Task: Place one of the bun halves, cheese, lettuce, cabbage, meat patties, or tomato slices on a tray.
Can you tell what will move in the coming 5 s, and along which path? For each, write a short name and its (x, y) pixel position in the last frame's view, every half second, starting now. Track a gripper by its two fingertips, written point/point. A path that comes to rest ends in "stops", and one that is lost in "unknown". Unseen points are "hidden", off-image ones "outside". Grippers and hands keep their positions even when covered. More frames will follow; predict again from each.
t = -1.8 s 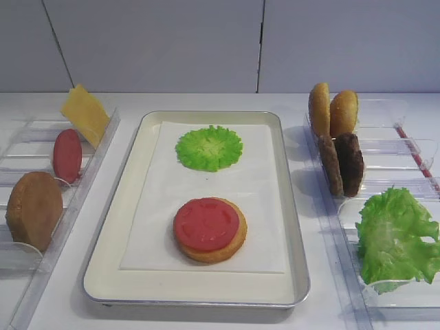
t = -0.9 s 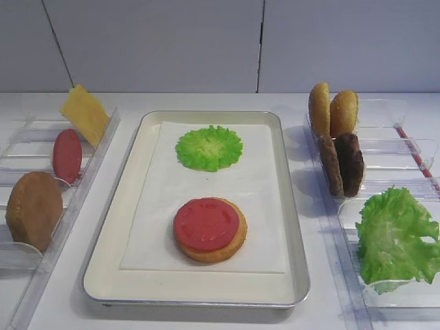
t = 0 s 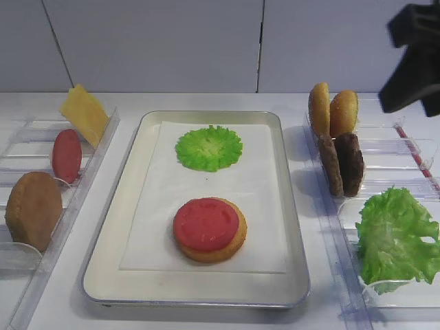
brown meat patty: (330, 165) (330, 165) (330, 165) (330, 165) (330, 165) (318, 142) (306, 118) (257, 138) (197, 171) (197, 195) (202, 206)
robot's right gripper: (390, 100)/(425, 103) (314, 125)/(345, 125) (313, 135)/(342, 133) (310, 148)/(339, 146) (310, 156)/(335, 154) (322, 151)/(333, 149) (311, 103)/(323, 103) (246, 141)/(256, 144) (208, 161)/(216, 167) (205, 193)/(212, 198) (215, 193)/(221, 198)

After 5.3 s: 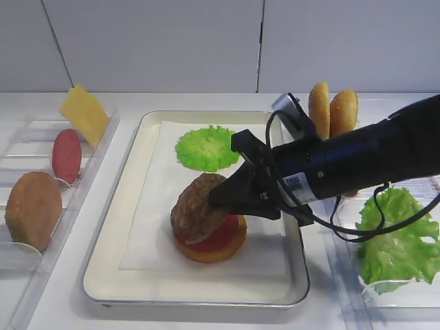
brown meat patty: (202, 208) (198, 213) (202, 214) (204, 217) (204, 217) (204, 218) stops
robot's right gripper: (213, 199)/(219, 205) (212, 207)/(219, 213) (218, 207)/(224, 213) (222, 214)/(230, 221) (221, 214)/(233, 224) (228, 212)/(239, 223) (235, 198)/(247, 211) (236, 167)/(248, 180) (271, 137)/(289, 146) (423, 130)/outside outside

